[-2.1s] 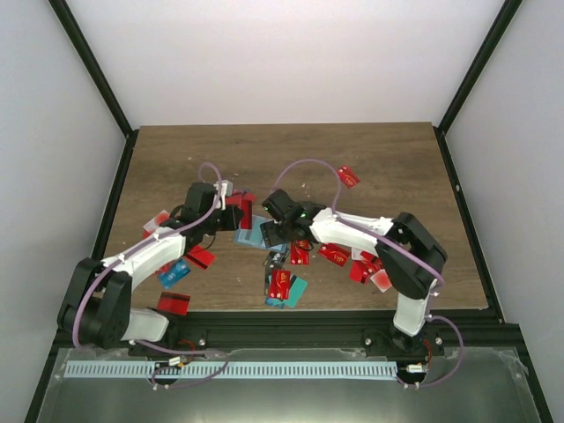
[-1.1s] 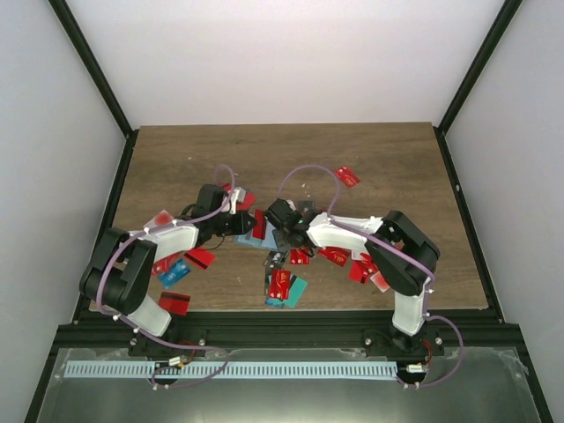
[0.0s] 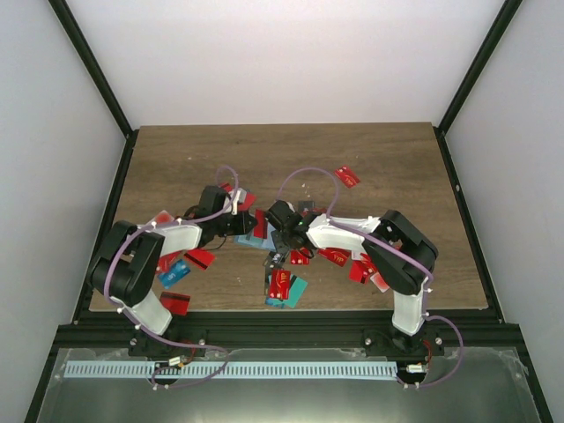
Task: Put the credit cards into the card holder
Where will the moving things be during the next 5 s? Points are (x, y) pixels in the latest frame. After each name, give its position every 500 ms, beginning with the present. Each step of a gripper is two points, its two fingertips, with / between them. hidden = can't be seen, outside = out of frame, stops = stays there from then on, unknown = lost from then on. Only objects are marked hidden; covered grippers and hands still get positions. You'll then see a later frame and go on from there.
red card with black stripe: (259, 224) (261, 224) (261, 224) (259, 226) (259, 222) (261, 232) (264, 233) (272, 235) stops
robot's left gripper: (257, 222)/(257, 222) (260, 222)/(260, 222) (258, 222)/(258, 222) (255, 224)/(255, 224) (256, 220)/(256, 220) (257, 230)/(257, 230) (263, 231)/(263, 231) (272, 232)/(272, 232) (269, 237)/(276, 237) (264, 234)/(268, 234) (267, 239)/(268, 239)
robot's right gripper: (285, 239)/(286, 239) (285, 239)/(286, 239) (285, 239)/(286, 239) (285, 240)/(286, 239) (285, 240)/(286, 239) (285, 240)/(286, 239) (285, 240)/(286, 239) (287, 238)/(288, 238) (291, 240)/(297, 238) (276, 229)/(288, 228) (278, 230)/(288, 230)

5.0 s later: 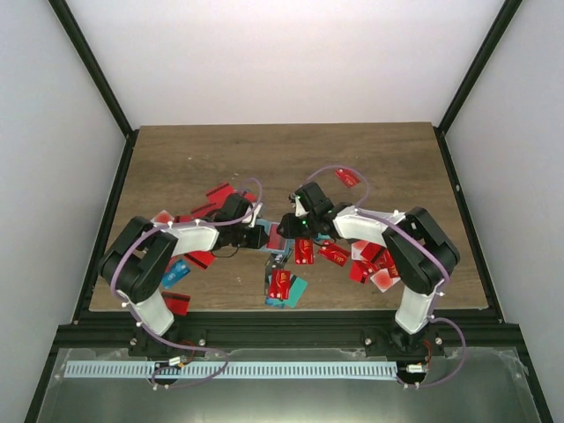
red card with black stripe: (276, 236) (277, 236) (277, 236) hidden hidden (261, 235) stops
robot's left gripper: (267, 239)/(268, 239) (269, 238)/(269, 238) (270, 238)/(270, 238) (271, 238)/(271, 238) (269, 236)/(269, 236) (249, 220)/(249, 220) (245, 233)/(247, 233) (266, 263)/(272, 264) (241, 272)/(251, 272) (195, 276)/(209, 268) (229, 269)/(241, 266)
robot's right gripper: (278, 230)/(288, 231) (280, 234)/(290, 235) (280, 235)/(290, 236) (276, 233)/(285, 234) (267, 230)/(275, 231) (255, 228)/(262, 230) (255, 222)/(264, 222) (278, 267)/(289, 266) (273, 277)/(285, 274) (235, 268)/(245, 263) (263, 277)/(274, 272)

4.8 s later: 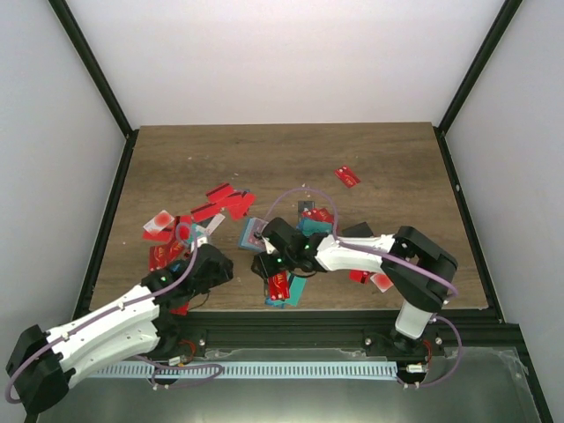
teal card with black stripe: (293, 290) (295, 295) (298, 299) (299, 299) (301, 300) (302, 300) (303, 295) (313, 273) (307, 248) (293, 237) (285, 239)
red VIP card: (279, 286) (282, 288) (287, 290) (287, 291) (290, 292) (290, 292) (289, 289) (285, 282) (282, 279) stops
robot's left gripper: (219, 268)/(232, 263) (237, 268)/(249, 266) (255, 280)/(266, 279) (280, 280)/(289, 282) (291, 287)/(296, 289) (294, 292)/(298, 294) (294, 293)/(298, 295) (288, 287)/(294, 289) (270, 250)/(280, 252) (277, 241)/(283, 246) (280, 243)/(280, 243)
robot's right gripper: (252, 269)/(263, 264) (276, 289)/(287, 284) (289, 297)/(301, 295) (301, 303)/(312, 304) (302, 314)/(312, 318) (296, 309)/(302, 313) (303, 307)/(303, 307) (307, 289)/(307, 289) (313, 259)/(313, 259) (291, 255)/(291, 255) (288, 257)/(288, 257)

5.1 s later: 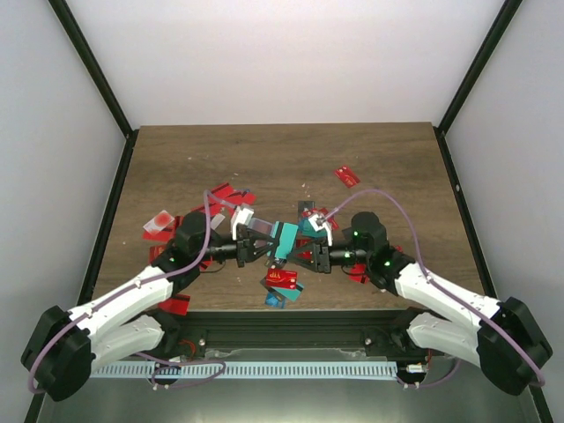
teal card with black stripe: (283, 240) (258, 227) (246, 222) (249, 225) (262, 232) (265, 231) (264, 228) (266, 228) (269, 230) stops
robot's left gripper: (279, 242)/(279, 242) (255, 228)/(255, 228) (245, 222)/(245, 222) (248, 225)/(248, 225) (261, 233)/(261, 233) (264, 232)/(264, 232) (263, 229)/(263, 229) (265, 228)/(265, 228) (268, 230)/(268, 230) (267, 233)/(267, 233) (268, 235)/(268, 235)
robot's right gripper: (287, 257)/(288, 255) (281, 238)/(296, 235) (271, 238)/(292, 232) (274, 241)/(291, 235) (287, 242)/(290, 241) stops

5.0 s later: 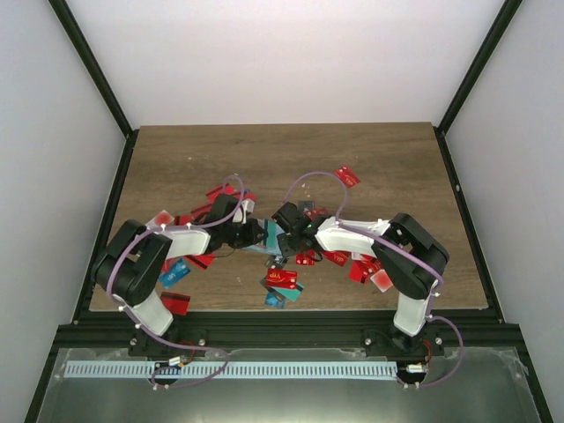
teal card with black stripe: (269, 234) (274, 233) (272, 233) (272, 234) (274, 235) (277, 236) (280, 237) (282, 237) (280, 240) (278, 242) (274, 243)
robot's left gripper: (267, 235)/(267, 235) (271, 233)/(271, 233) (270, 236)/(270, 236) (269, 236)/(269, 236) (272, 237)/(272, 237) (272, 238)/(272, 238) (274, 238)/(274, 238) (278, 240)/(282, 238) (277, 240)/(289, 238) (270, 242)/(288, 241) (260, 241)/(284, 244)
robot's right gripper: (288, 244)/(289, 244) (289, 244)/(290, 243) (290, 243)/(291, 243) (290, 244)/(291, 243) (295, 236)/(304, 235) (296, 235)/(302, 234) (297, 226)/(297, 226) (300, 227)/(300, 227) (306, 235)/(307, 235) (301, 244)/(301, 244) (296, 247)/(296, 247)

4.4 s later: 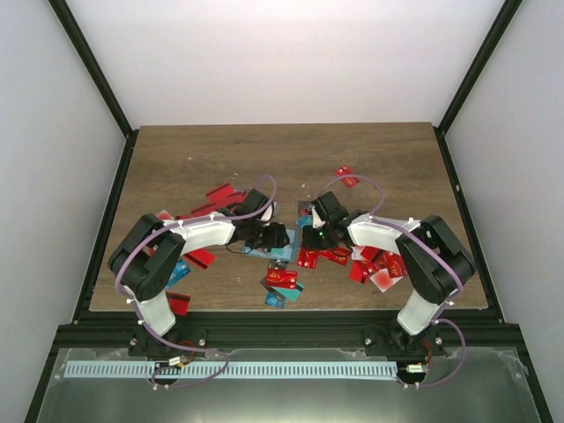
red card with black stripe: (261, 241) (256, 241) (252, 241) stops
blue card holder: (270, 243) (265, 244) (261, 244) stops
black card: (279, 263) (273, 262) (268, 261) stops
robot's left gripper: (271, 242)/(288, 241) (262, 242)/(284, 243) (254, 237)/(282, 242) (255, 239)/(281, 244) (262, 243)/(284, 246) (261, 238)/(283, 241) (220, 235)/(245, 231) (211, 241)/(235, 236) (216, 245)/(238, 240) (227, 250)/(246, 244) (233, 250)/(249, 243)
robot's right gripper: (303, 243)/(303, 243) (296, 247)/(296, 247) (294, 247)/(294, 247) (291, 247)/(291, 247) (288, 246)/(288, 246) (287, 246)/(289, 246) (264, 253)/(279, 244) (270, 255)/(286, 244) (280, 246)/(284, 243) stops

